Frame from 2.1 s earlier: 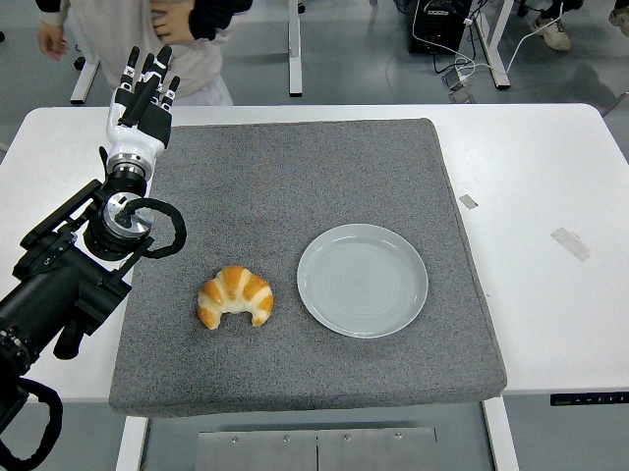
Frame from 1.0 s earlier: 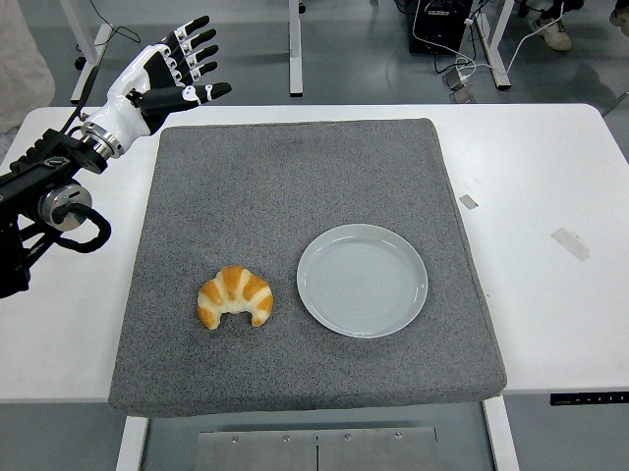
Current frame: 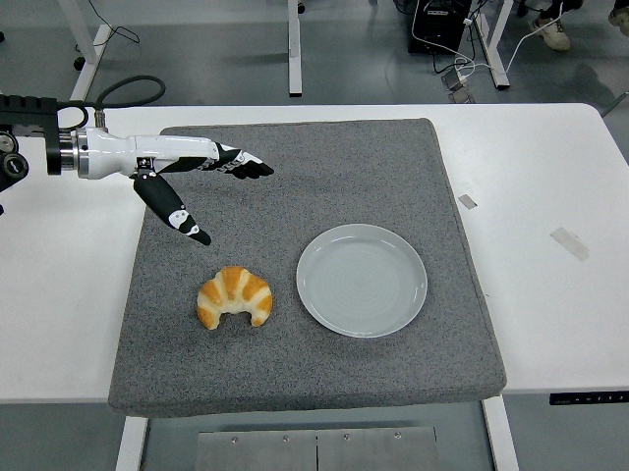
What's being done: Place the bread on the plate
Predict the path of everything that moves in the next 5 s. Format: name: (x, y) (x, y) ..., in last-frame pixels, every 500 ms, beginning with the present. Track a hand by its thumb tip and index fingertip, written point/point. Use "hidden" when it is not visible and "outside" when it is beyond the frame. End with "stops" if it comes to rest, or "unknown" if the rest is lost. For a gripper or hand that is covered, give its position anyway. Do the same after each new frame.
croissant bread: (235, 295) (235, 295) (235, 295) (235, 295) (235, 295) (234, 295) (229, 291) (233, 275) (260, 213) (296, 173) (345, 188)
black and white robot hand: (208, 242)/(272, 172) (189, 273)/(266, 219) (189, 309)/(271, 264) (200, 321)/(281, 278) (211, 322)/(288, 279) (216, 325)/(280, 292) (235, 305)/(269, 294) (242, 289)/(273, 279) (270, 226)/(303, 214) (307, 187)/(342, 176) (355, 205)/(391, 196)

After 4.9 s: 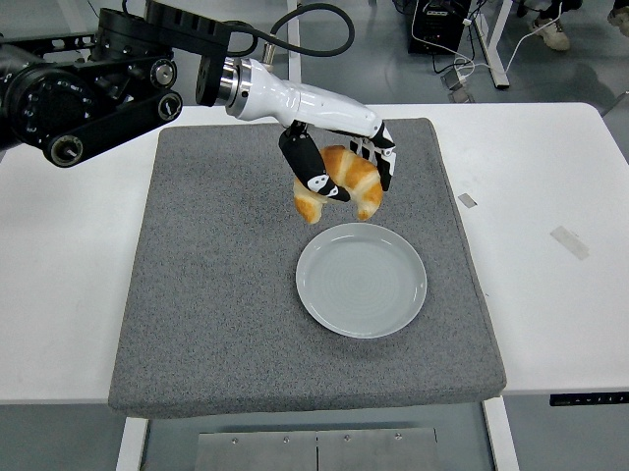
croissant bread: (338, 182) (369, 212) (359, 245) (351, 258) (338, 266) (338, 261) (335, 260) (341, 259) stops
black and white robot hand: (348, 198)/(385, 189) (379, 228)/(414, 222) (368, 260)/(401, 256) (361, 272)/(391, 268) (347, 280)/(376, 275) (348, 275)/(376, 270) (345, 274)/(375, 267) (340, 273)/(410, 229) (357, 158)/(387, 81) (278, 66)/(259, 10) (193, 44)/(162, 34)

